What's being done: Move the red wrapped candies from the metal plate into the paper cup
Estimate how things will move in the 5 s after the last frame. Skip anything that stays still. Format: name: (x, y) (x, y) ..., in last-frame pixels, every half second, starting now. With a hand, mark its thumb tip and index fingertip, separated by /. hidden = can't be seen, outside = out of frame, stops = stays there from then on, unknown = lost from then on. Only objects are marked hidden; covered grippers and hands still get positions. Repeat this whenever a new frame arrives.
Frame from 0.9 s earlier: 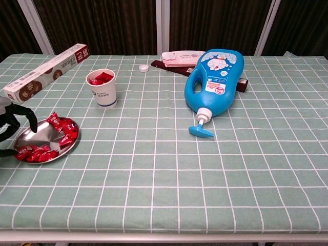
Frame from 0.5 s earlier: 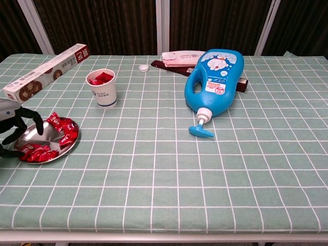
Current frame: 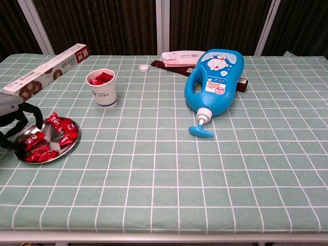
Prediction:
red wrapped candy: (33, 140) (33, 142) (38, 141) (39, 139) (36, 138) (33, 139) (32, 139) (42, 118) (75, 77) (97, 78) (98, 78)
red wrapped candy: (55, 121) (55, 121) (54, 122) (51, 124) (43, 128) (39, 129) stops
left robot hand: (26, 147)/(39, 129) (27, 153)/(39, 136) (37, 148)/(52, 129) (41, 145)/(58, 125) (37, 144)/(51, 126) (36, 146)/(45, 132) (35, 145)/(42, 133) (44, 124)/(50, 114) (76, 82)/(81, 73) (96, 81)/(102, 71) (91, 75)/(105, 64)

